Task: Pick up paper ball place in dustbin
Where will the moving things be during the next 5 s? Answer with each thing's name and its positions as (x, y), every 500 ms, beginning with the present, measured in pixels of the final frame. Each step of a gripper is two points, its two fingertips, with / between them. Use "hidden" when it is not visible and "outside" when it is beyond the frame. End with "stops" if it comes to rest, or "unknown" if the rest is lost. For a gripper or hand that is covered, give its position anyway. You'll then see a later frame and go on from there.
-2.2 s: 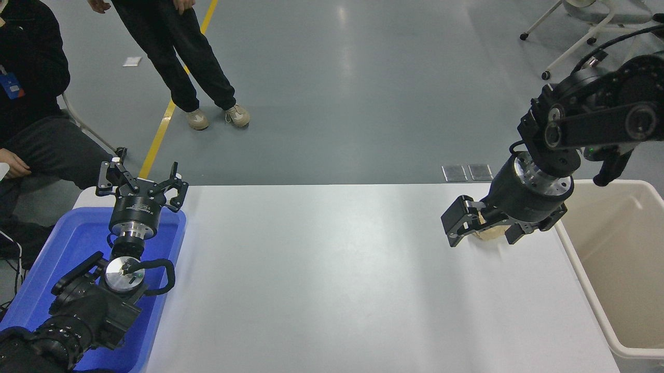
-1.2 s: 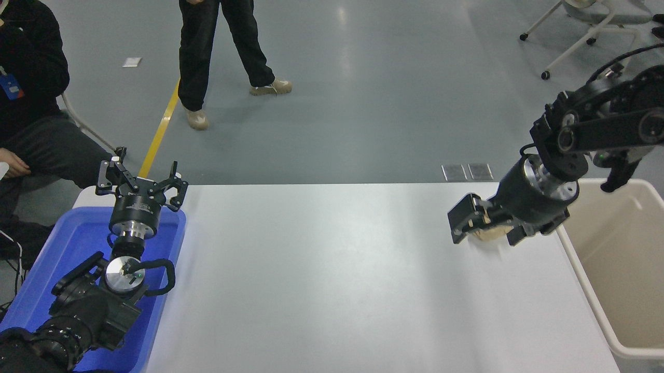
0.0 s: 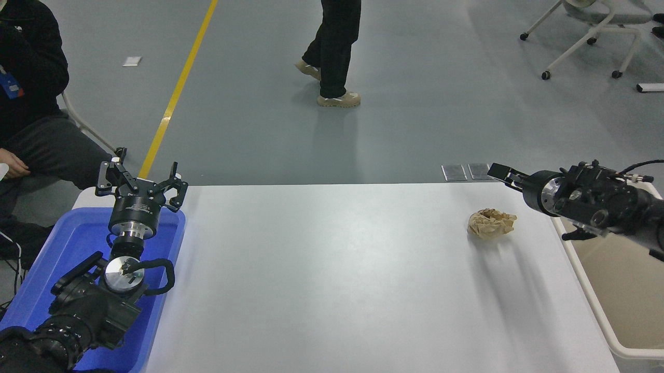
robot's right gripper: (496, 172)/(530, 190) (491, 180)/(523, 198) (477, 198)/(509, 215) (490, 206)/(523, 223) (484, 213)/(517, 231) (469, 219)/(500, 235) (468, 218)/(500, 234) (483, 213)/(515, 230) (483, 219)/(512, 241) (482, 223)/(502, 239) (484, 228)/(484, 228)

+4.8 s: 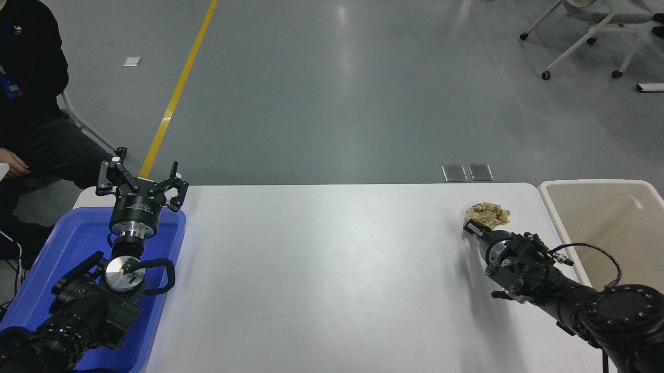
crumpled brown paper ball: (487, 217) (486, 204) (495, 170) (524, 120) (572, 87) (647, 74) hidden (660, 234) (644, 254) hidden hidden
robot's right gripper: (482, 226)/(488, 231) (484, 223)/(484, 223) (492, 183)/(492, 183) (521, 128)/(521, 128) (579, 96)/(579, 96) outside outside outside (642, 257)/(644, 281) (628, 247)/(630, 288) (617, 179)/(615, 219)

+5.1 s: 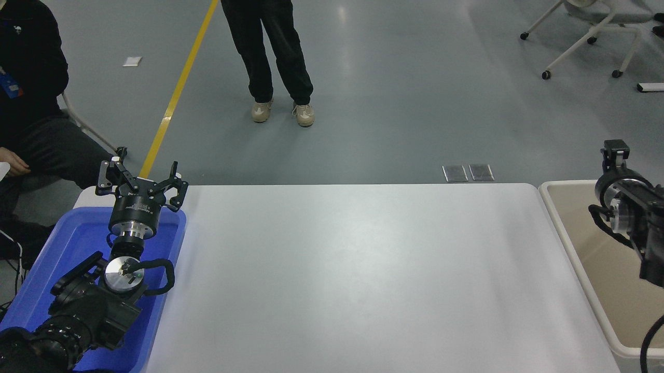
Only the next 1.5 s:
robot's right gripper: (611, 157)/(608, 197) (549, 104)/(533, 144) (490, 113)/(462, 147) (476, 154)/(444, 180)

